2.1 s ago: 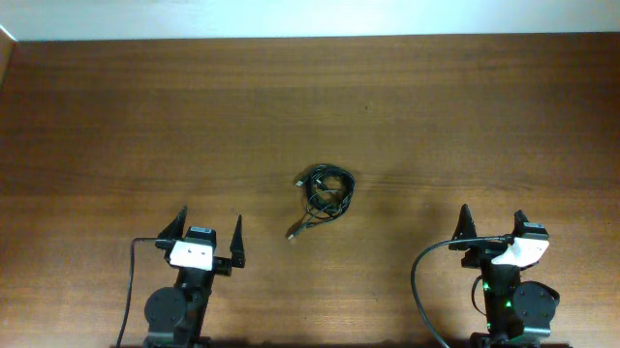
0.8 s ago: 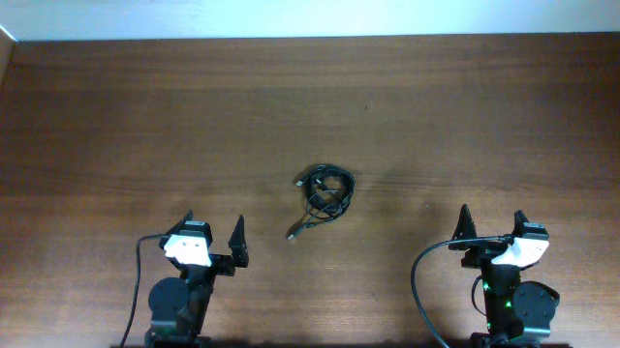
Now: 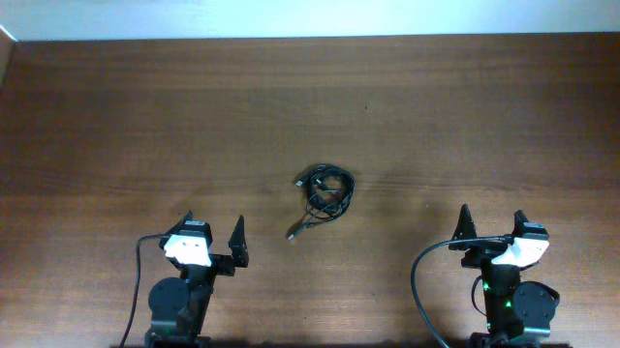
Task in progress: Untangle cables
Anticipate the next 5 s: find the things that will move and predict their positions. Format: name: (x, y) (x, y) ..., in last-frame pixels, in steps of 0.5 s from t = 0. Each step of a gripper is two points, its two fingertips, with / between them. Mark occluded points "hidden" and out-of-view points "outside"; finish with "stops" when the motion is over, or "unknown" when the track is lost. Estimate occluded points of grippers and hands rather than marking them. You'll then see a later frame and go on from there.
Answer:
tangled black cable bundle: (326, 194) (326, 194) (326, 194) (326, 194) (326, 194) (326, 194) (326, 194) (325, 199) (309, 205) (290, 201) (298, 216)
robot's left gripper: (193, 213)/(241, 217) (193, 213)/(241, 217) (188, 209)/(238, 215) (192, 202)/(242, 209) (208, 184)/(256, 195) (272, 186)/(302, 184) (304, 191)/(330, 193) (306, 199)/(306, 199) (279, 225)/(279, 225) (265, 191)/(267, 191) (284, 224)/(284, 224)

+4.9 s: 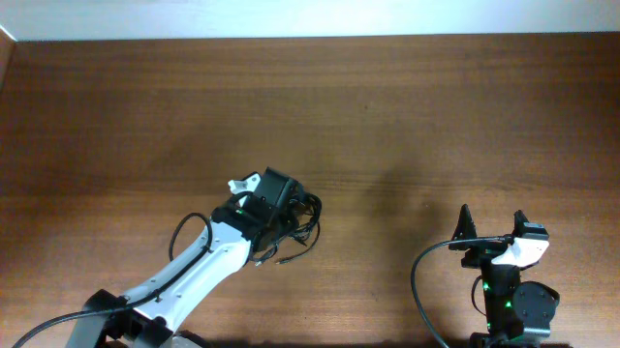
tangled black cable bundle: (294, 221) (308, 202) (315, 200) (341, 209) (383, 206) (374, 210) (350, 217) (340, 219) (364, 260) (376, 246) (388, 235)
robot's left gripper: (277, 221)/(277, 221) (288, 203)/(288, 203) (293, 204)/(293, 204) (321, 220)/(321, 220) (358, 207)/(358, 207) (353, 214)/(353, 214) (328, 220)/(328, 220) (323, 217)/(323, 217) (343, 260)/(343, 260) (358, 244)/(358, 244) (339, 219)/(339, 219)

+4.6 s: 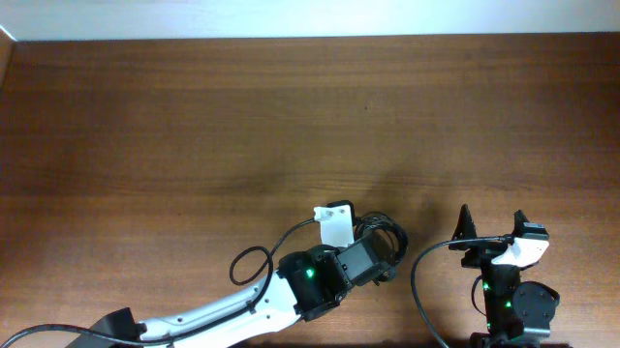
tangled black cable bundle: (379, 244) (391, 232) (403, 221) (397, 231) (390, 240) (374, 230) (351, 208) (351, 207) (353, 201) (360, 199) (368, 197)
robot's left gripper: (358, 244)/(358, 244) (328, 211)/(328, 211) (380, 204)/(380, 204) (343, 188)/(344, 188) (360, 192)/(383, 224) (347, 171)/(348, 171) (332, 188)/(332, 188) (332, 187)/(333, 188) (335, 181)/(336, 181) (335, 181)/(336, 181) (364, 186)/(365, 187)
robot's right gripper: (465, 207)/(515, 212) (474, 201)/(525, 208) (406, 233)/(406, 236) (394, 238)/(395, 238) (389, 248)/(389, 248) (391, 247)/(394, 246) (399, 230)/(420, 230) (399, 230)/(420, 229) (391, 240)/(401, 245) (403, 225)/(417, 229) (383, 216)/(392, 215)

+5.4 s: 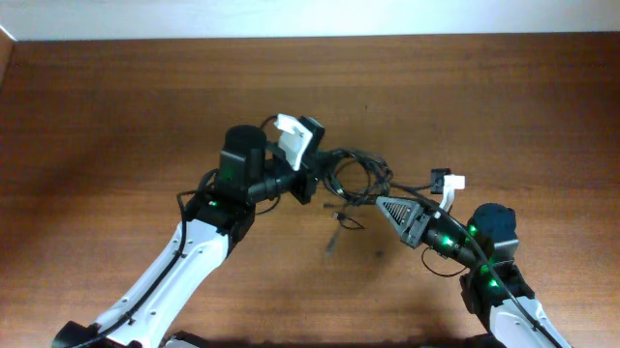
tangled black cable bundle: (356, 183) (338, 180) (315, 174) (313, 165) (327, 164) (326, 147) (349, 162) (331, 176) (327, 187) (321, 198) (340, 180)
robot's left gripper: (341, 158)/(342, 158) (324, 162)/(325, 162) (290, 150)/(290, 150) (295, 150)/(295, 150) (302, 141)/(302, 141) (320, 116)/(321, 116) (336, 151)/(336, 151) (312, 152)/(319, 154) (224, 137)/(246, 129) (301, 143)/(321, 178) (299, 148)/(331, 163)
robot's right gripper: (381, 199)/(381, 199) (363, 215)/(365, 210) (362, 193)/(365, 194) (361, 187)/(390, 191) (381, 195)/(393, 200) (341, 201)/(349, 203) (357, 182)/(377, 185) (331, 190)/(331, 190) (344, 198)/(344, 198) (336, 200)/(336, 200) (349, 183)/(350, 183)

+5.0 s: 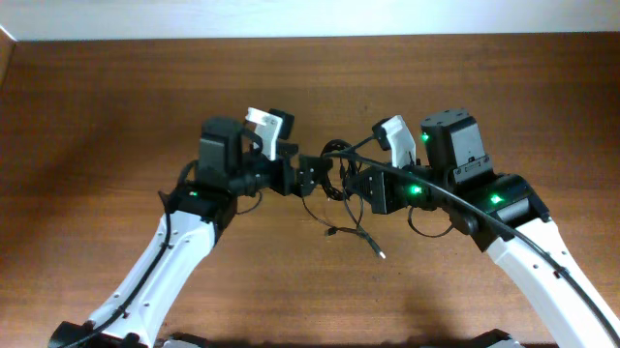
tangled black cable bundle: (340, 180) (339, 182) (314, 166) (291, 150) (293, 148) (295, 149) (298, 154) (306, 175) (311, 191) (306, 188) (300, 185)
robot's left gripper: (299, 148)/(331, 163) (324, 165)/(334, 169) (273, 145)/(274, 145) (277, 146)/(278, 146) (267, 145)/(267, 145) (289, 134)/(289, 134) (297, 129)/(297, 129) (322, 159)/(322, 159) (318, 166)/(318, 166) (318, 166)/(318, 166) (264, 157)/(264, 157)
robot's right gripper: (349, 183)/(350, 183) (350, 184)/(351, 184) (339, 202)/(356, 196) (329, 206)/(356, 190) (311, 180)/(311, 179) (290, 201)/(290, 201) (320, 225)/(357, 191) (326, 171)/(349, 157) (319, 180)/(344, 166) (318, 166)/(333, 156) (359, 153)/(359, 153)

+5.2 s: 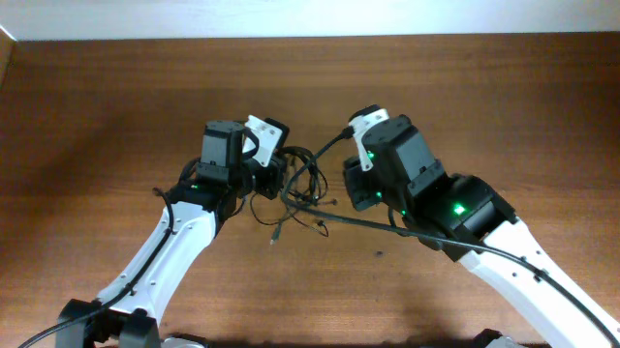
tangled black cable bundle: (298, 184) (299, 192) (299, 200) (301, 208) (312, 211) (323, 215) (325, 191) (326, 167) (322, 173) (323, 177) (324, 180)
robot's left gripper: (284, 159)/(284, 159) (296, 165)/(296, 165) (291, 165)/(291, 165) (287, 183)/(287, 183) (279, 135)/(285, 138) (225, 133)/(272, 140) (181, 164)/(224, 147) (226, 161)/(263, 165) (248, 198)/(288, 187) (273, 201)/(297, 197) (266, 184)/(284, 178)
robot's right gripper: (348, 164)/(359, 159) (311, 163)/(325, 153) (324, 157)/(342, 147) (318, 171)/(337, 162) (341, 184)/(342, 184) (341, 220)/(356, 177) (301, 158)/(328, 190) (318, 155)/(319, 155) (310, 159)/(310, 159) (313, 167)/(313, 167) (313, 167)/(314, 167)

